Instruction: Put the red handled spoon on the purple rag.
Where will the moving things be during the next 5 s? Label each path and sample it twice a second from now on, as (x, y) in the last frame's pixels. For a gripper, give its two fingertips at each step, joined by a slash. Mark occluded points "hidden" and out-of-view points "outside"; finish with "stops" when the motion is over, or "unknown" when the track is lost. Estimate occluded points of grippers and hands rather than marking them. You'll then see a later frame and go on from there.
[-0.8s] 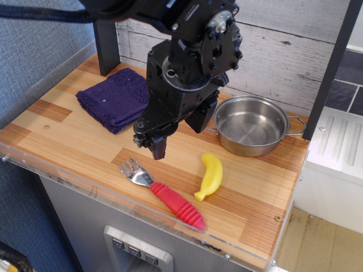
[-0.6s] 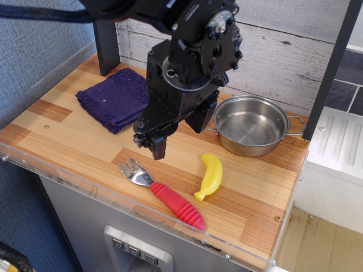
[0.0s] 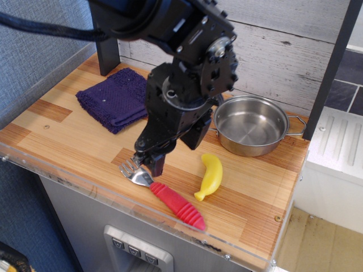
red-handled fork: (164, 195) (164, 195) (169, 194) (178, 188) (180, 190) (176, 182) (171, 142) (148, 101) (124, 83) (115, 85) (113, 91)
yellow toy banana: (212, 176) (212, 176) (212, 176) (214, 173) (216, 170) stops
black robot gripper: (157, 175)/(193, 148) (153, 189)/(188, 165) (157, 196)/(189, 174) (167, 192)/(190, 176) (170, 193)/(186, 182) (166, 185)/(183, 173) (160, 147)/(177, 135) (140, 109)/(155, 97) (117, 92)/(130, 80) (106, 94)/(122, 82) (102, 103)/(122, 89)

